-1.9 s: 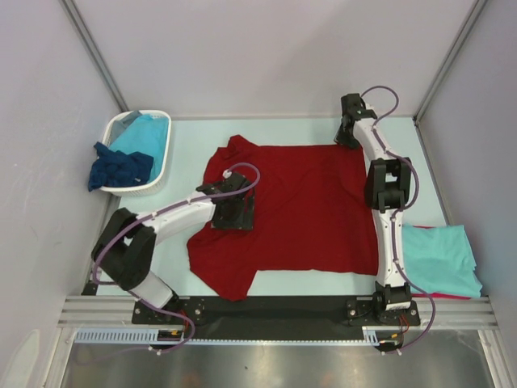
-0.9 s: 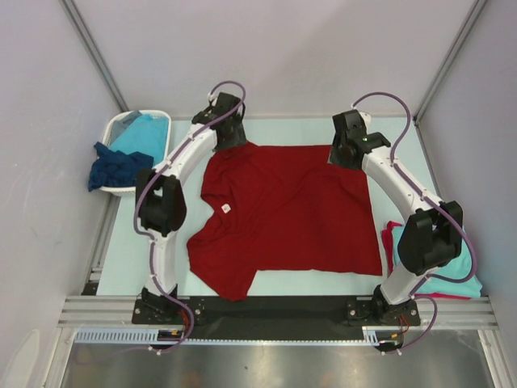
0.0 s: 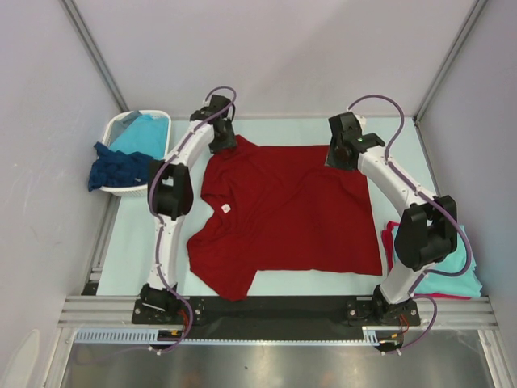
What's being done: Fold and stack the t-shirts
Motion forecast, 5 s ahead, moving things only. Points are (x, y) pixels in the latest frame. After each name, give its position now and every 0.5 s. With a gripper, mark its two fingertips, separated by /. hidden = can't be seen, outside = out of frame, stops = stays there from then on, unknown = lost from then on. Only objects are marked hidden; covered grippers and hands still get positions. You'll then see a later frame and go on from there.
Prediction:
robot's left gripper: (222, 153)/(233, 150) (226, 151)/(237, 147) (231, 155)/(237, 154) (233, 154)/(233, 154) (231, 143)/(231, 143) (230, 142)/(230, 142) (230, 143)/(230, 143) (228, 152)/(228, 152) stops
robot's right gripper: (332, 165)/(340, 167) (329, 168)/(337, 170) (328, 169)/(337, 170) (328, 170)/(336, 171) (327, 166)/(335, 168) (329, 146)/(337, 149) (355, 144)/(363, 148) (348, 140)/(356, 143) (350, 139)/(358, 143) (351, 142)/(359, 147) (351, 145)/(358, 149)

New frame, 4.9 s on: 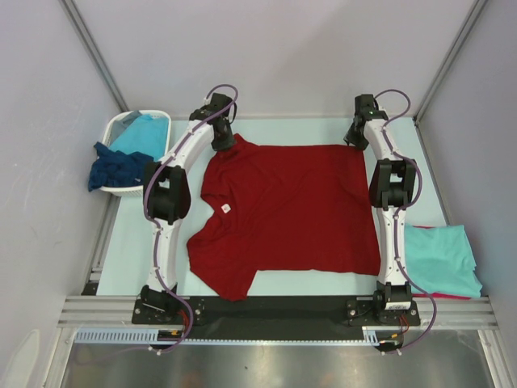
dark red t-shirt: (283, 214) (283, 214) (283, 214) (283, 213) (283, 211) (283, 214) (283, 220) (283, 226) stops
robot's left gripper: (228, 150)/(228, 150) (228, 150)/(228, 150) (229, 150)/(229, 150) (229, 145)/(229, 145) (228, 141)/(228, 141) (220, 143)/(220, 143) (212, 156)/(212, 156) (209, 171)/(209, 171) (206, 187)/(206, 187) (205, 197)/(205, 197) (204, 205)/(204, 205)
robot's right gripper: (351, 145)/(358, 149) (353, 146)/(357, 148) (355, 148)/(355, 148) (356, 147)/(356, 147) (361, 136)/(361, 136) (357, 140)/(357, 140) (360, 154)/(360, 154) (364, 166)/(364, 166) (364, 178)/(364, 178) (360, 193)/(360, 193) (363, 202)/(363, 202)

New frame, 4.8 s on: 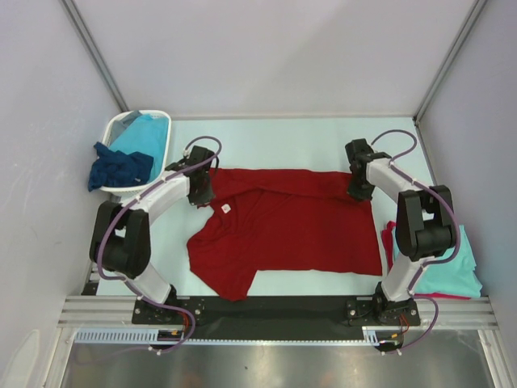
robot's left gripper: (205, 203)/(205, 203) (202, 204)/(202, 204) (198, 207)/(206, 205) (197, 190)/(215, 185) (220, 183)/(235, 180) (219, 182)/(235, 179) (201, 179)/(216, 174) (214, 179)/(221, 177) (215, 186)/(223, 184) (221, 186)/(221, 186) (219, 182)/(222, 181)
robot's right gripper: (360, 201)/(360, 201) (367, 201)/(367, 201) (365, 203)/(372, 206) (352, 177)/(361, 181) (345, 181)/(345, 181) (347, 182)/(347, 182) (322, 169)/(327, 170) (321, 169)/(325, 170) (321, 170)/(325, 171) stops

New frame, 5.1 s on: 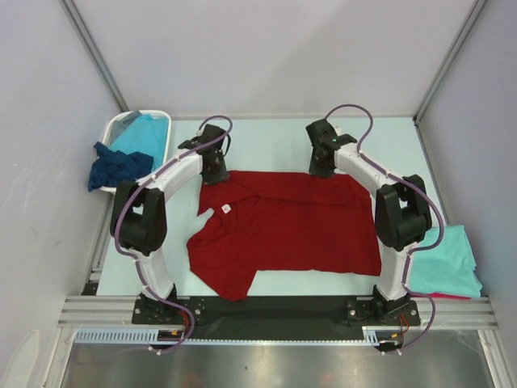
robot's left gripper: (217, 184)/(223, 183) (215, 187)/(224, 185) (214, 189)/(223, 187) (223, 194)/(232, 192) (228, 192)/(229, 192) (225, 188)/(225, 188) (225, 200)/(225, 200) (225, 201)/(225, 201) (225, 201)/(225, 201) (231, 189)/(231, 189) (230, 168)/(230, 168)
robot's right gripper: (316, 176)/(319, 177) (266, 196)/(270, 195) (265, 190)/(268, 190) (278, 189)/(282, 189) (282, 190)/(285, 189) (282, 189)/(286, 189) (280, 187)/(282, 187) (284, 189)/(284, 189) (284, 189)/(284, 189) (286, 182)/(287, 182) (283, 184)/(284, 184)

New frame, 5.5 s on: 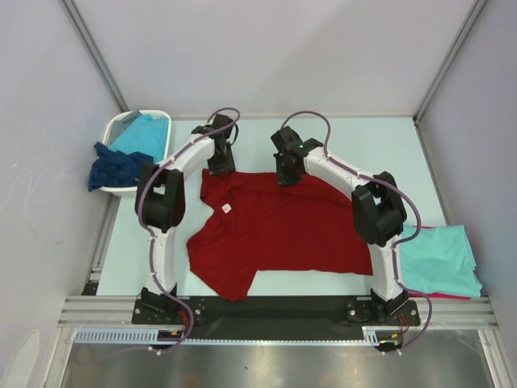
robot's left gripper: (220, 176)/(229, 174) (200, 176)/(214, 172) (200, 199)/(211, 196) (204, 204)/(215, 202) (210, 202)/(211, 202) (214, 199)/(214, 199) (225, 214)/(225, 214) (211, 220)/(229, 218) (216, 191)/(230, 188) (206, 196)/(217, 193) (208, 199)/(217, 197)
robot's right gripper: (282, 186)/(283, 186) (279, 188)/(279, 188) (279, 189)/(280, 189) (282, 194)/(283, 193) (284, 193)/(284, 193) (283, 194)/(283, 194) (282, 195)/(282, 195) (281, 194)/(281, 194) (281, 194)/(281, 194) (281, 191)/(281, 191) (251, 178)/(251, 178)

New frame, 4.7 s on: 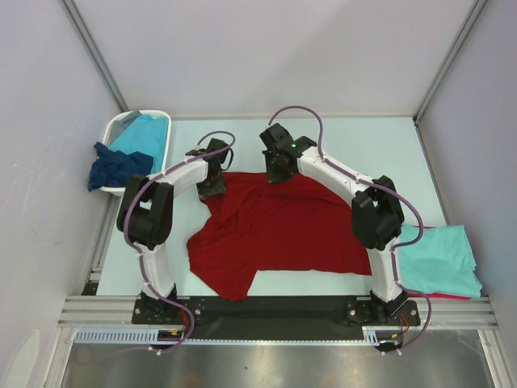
robot's right gripper: (272, 183)/(272, 183) (249, 182)/(249, 182) (245, 190)/(246, 190) (242, 187)/(248, 187) (251, 179)/(258, 179) (248, 190)/(251, 190) (253, 200)/(253, 200) (256, 213)/(257, 213) (244, 164)/(248, 164) (261, 181)/(263, 181) (264, 187)/(265, 187)

